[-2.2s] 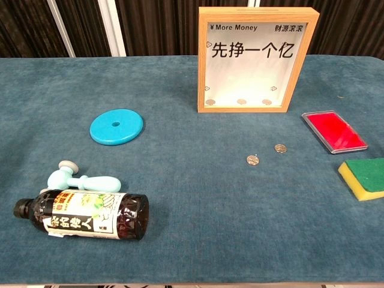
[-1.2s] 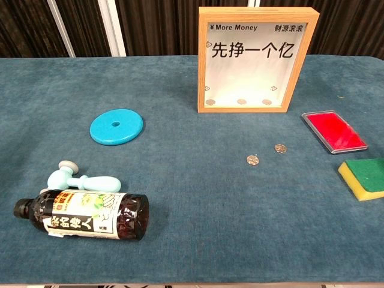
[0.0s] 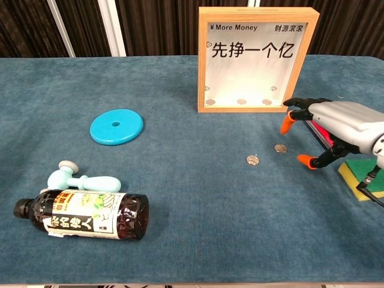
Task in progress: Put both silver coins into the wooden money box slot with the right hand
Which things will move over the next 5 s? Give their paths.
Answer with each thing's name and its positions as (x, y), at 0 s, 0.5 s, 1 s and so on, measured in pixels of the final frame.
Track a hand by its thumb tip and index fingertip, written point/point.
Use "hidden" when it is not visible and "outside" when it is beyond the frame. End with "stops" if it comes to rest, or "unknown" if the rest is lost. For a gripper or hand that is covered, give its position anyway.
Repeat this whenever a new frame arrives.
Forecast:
silver coin: (280, 148) (280, 148) (280, 148) (280, 148) (280, 148) (280, 148) (281, 150) (281, 152) (277, 148) (275, 149) (301, 87)
right robot hand: (299, 157)/(282, 133) (293, 157)/(281, 139) (293, 158)/(283, 142) (291, 157)/(281, 142) (290, 157)/(281, 143) (289, 158)/(280, 145) (286, 158)/(279, 147) (283, 156)/(280, 149) (279, 149)/(279, 147) (278, 149)/(277, 146) (306, 88)/(304, 85)

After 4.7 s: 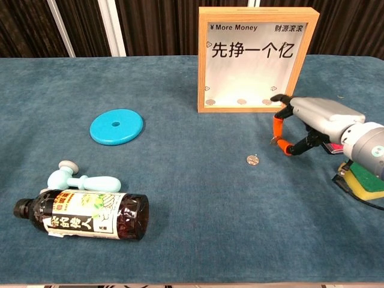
silver coin: (275, 141) (319, 52) hidden hidden (262, 0) (261, 0) (262, 1) (262, 3) (262, 4) stops
right robot hand: (278, 142)/(277, 139) (324, 53)/(322, 49) outside outside (268, 0)/(265, 0) (266, 0)/(263, 0) (267, 0)/(264, 0) (267, 1)/(264, 0) (266, 2)/(264, 0) (266, 2)/(265, 0) (267, 5)/(265, 2)

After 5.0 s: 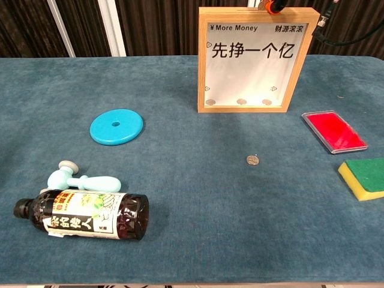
silver coin: (263, 6) (240, 97) (239, 100) stops
right robot hand: (267, 5)/(265, 2) (266, 5)/(262, 4) outside outside (332, 102)/(309, 64) (327, 166)/(302, 125) (291, 176)/(270, 144) (273, 173)/(258, 151) (268, 172)/(256, 152) (264, 167)/(254, 155) (259, 167)/(249, 158)

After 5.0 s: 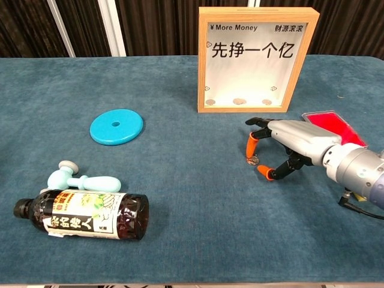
silver coin: (253, 160) (253, 160) (252, 158) (256, 159) (260, 157) (267, 124) (291, 46) (280, 15) hidden hidden hidden
right robot hand: (259, 167)/(249, 158) (260, 167)/(251, 157) (259, 166)/(250, 156) (258, 165)/(254, 158) (258, 160)/(258, 156) (265, 128)/(266, 124) (287, 52)/(288, 46) (278, 21)/(278, 14) (259, 4)/(259, 3) outside outside

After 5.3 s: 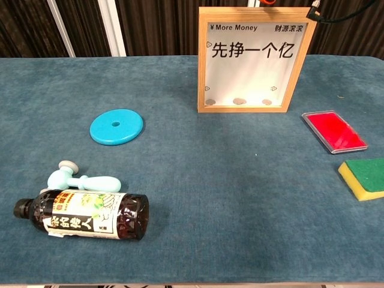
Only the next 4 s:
silver coin: (238, 101) (238, 101) (238, 101) (238, 101) (238, 101) (233, 102) (225, 102) stops
silver coin: hidden (261, 0) (260, 3) (258, 4) (257, 4) (257, 42) (258, 100) stops

